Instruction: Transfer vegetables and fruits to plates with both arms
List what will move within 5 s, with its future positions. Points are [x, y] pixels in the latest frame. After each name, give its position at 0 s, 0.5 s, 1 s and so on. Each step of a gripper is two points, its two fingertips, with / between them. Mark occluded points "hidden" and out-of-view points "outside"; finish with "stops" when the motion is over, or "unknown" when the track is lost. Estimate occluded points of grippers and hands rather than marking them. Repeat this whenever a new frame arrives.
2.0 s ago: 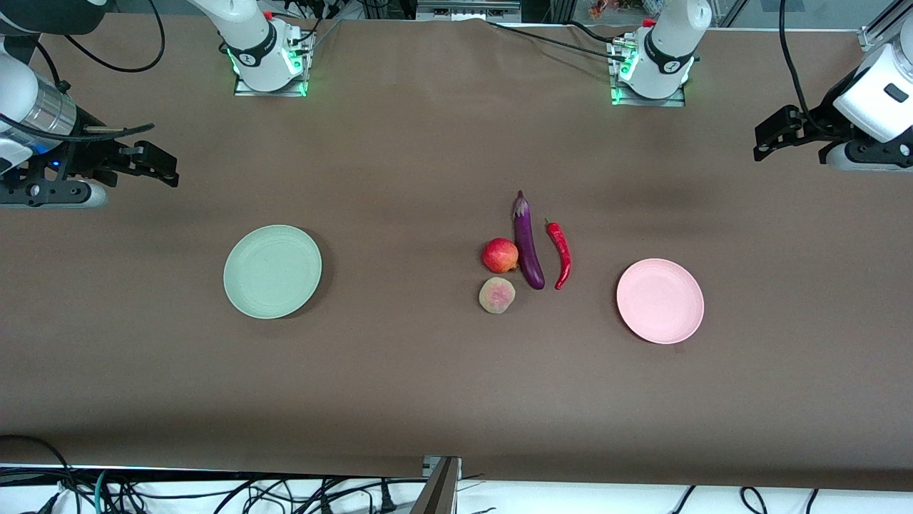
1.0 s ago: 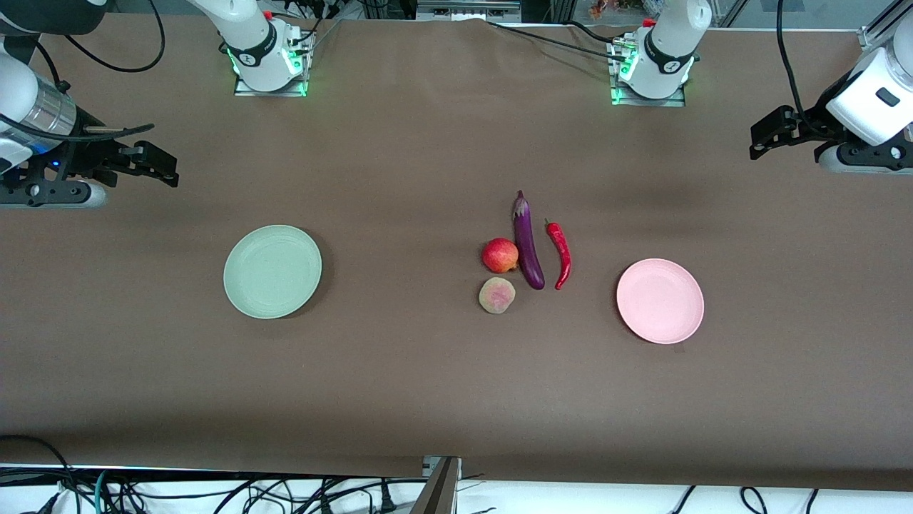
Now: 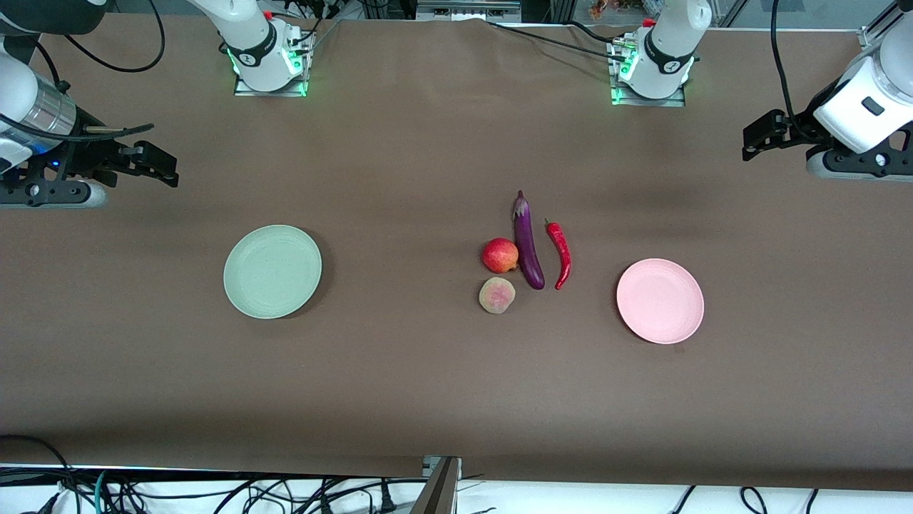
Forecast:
red chili pepper: [561, 254] [561, 254] [561, 254] [561, 254] [561, 254] [561, 254] [568, 257] hidden hidden [669, 293] [662, 300]
robot's left gripper: [746, 155]/[804, 157] [721, 154]/[777, 159] [643, 205]/[690, 210] [567, 243]/[607, 245] [552, 250]/[589, 251] [555, 250]/[577, 250] [563, 252]/[570, 252] [611, 263]/[619, 264] [671, 284]/[679, 285] [667, 287]/[681, 289] [626, 274]/[665, 281]
robot's right gripper: [118, 182]/[174, 183] [118, 182]/[174, 183] [118, 182]/[173, 183] [118, 183]/[173, 183] [117, 183]/[173, 183] [118, 183]/[173, 183] [118, 183]/[173, 183] [117, 183]/[173, 183] [126, 184]/[182, 182] [150, 209]/[205, 207] [204, 222]/[255, 216]

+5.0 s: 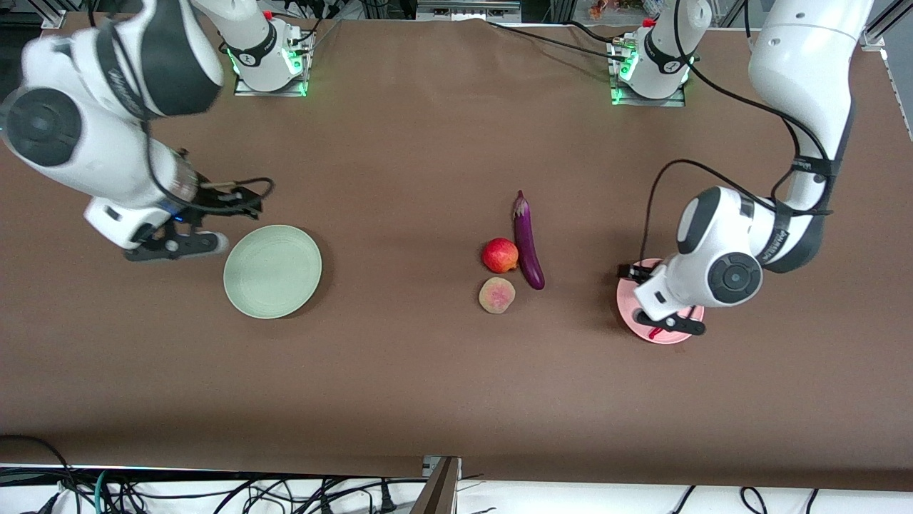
purple eggplant: [526, 243] [526, 243] [526, 243] [532, 244] [611, 269] [668, 285] [655, 291] [649, 289] stops
red pomegranate: [499, 256] [499, 256] [499, 256] [499, 256] [499, 256] [499, 256] [499, 256] [501, 256] [490, 259] [441, 268] [383, 270]
robot's left gripper: [629, 276]/[668, 283] [555, 232]/[592, 243] [511, 214]/[545, 224] [518, 222]/[535, 227] [599, 244]/[613, 246] [661, 264]/[675, 267] [648, 265]/[666, 270] [643, 266]/[682, 277] [662, 245]/[706, 256] [731, 179]/[791, 186] [762, 165]/[823, 165]
robot's right gripper: [201, 221]/[252, 215] [331, 257]/[374, 260] [412, 255]/[451, 266] [410, 259]/[449, 272] [430, 260]/[467, 275] [483, 239]/[518, 251] [483, 249]/[517, 262] [487, 251]/[518, 262] [488, 253]/[518, 263] [455, 254]/[489, 265] [340, 282]/[376, 285]

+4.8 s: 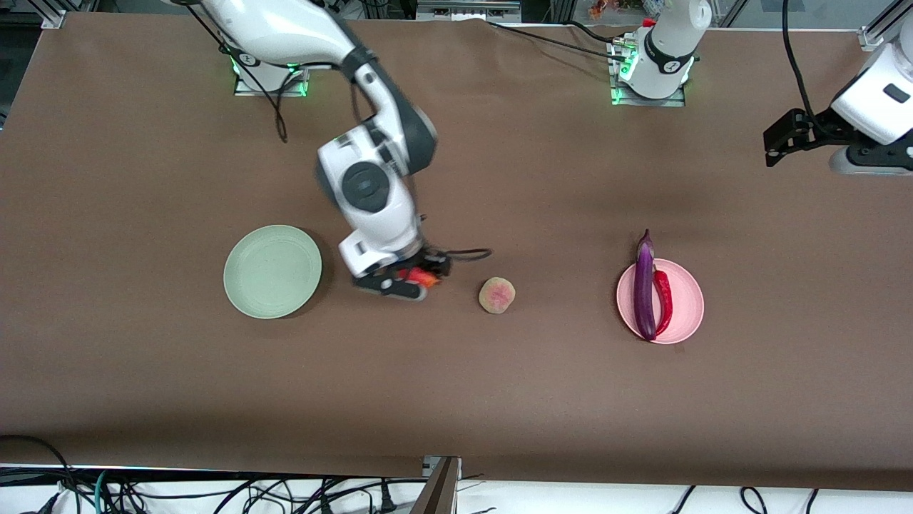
red pomegranate: [415, 273] [348, 266] [280, 259] [255, 260] [254, 263] hidden [253, 254] stops
robot's left gripper: [769, 161]/[834, 163] [760, 163]/[817, 164] stops
robot's right gripper: [397, 268]/[433, 276] [279, 284]/[316, 283] [237, 261]/[271, 259] [238, 262]/[275, 262] [244, 266]/[284, 268] [366, 281]/[406, 292] [460, 304]/[495, 312] [486, 292]/[526, 288] [480, 291]/[518, 286] [477, 292]/[514, 287] [480, 296]/[511, 291]

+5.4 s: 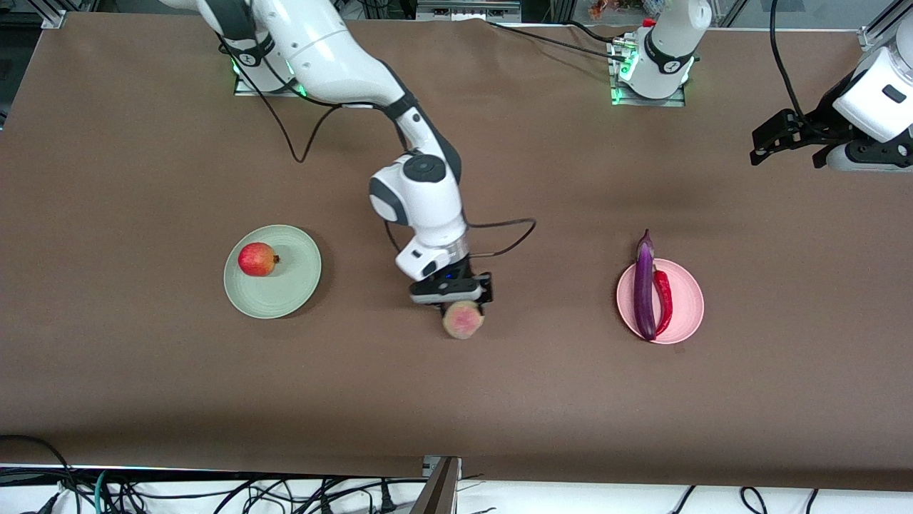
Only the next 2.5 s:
pale pink-yellow peach: [462, 318] hidden [261, 283] [277, 276] [279, 286] [283, 294]
robot's right gripper: [447, 315]/[480, 313] [339, 305]/[375, 299] [244, 285]/[277, 279] [260, 271]/[292, 267] [240, 284]/[281, 280] [204, 256]/[251, 252]

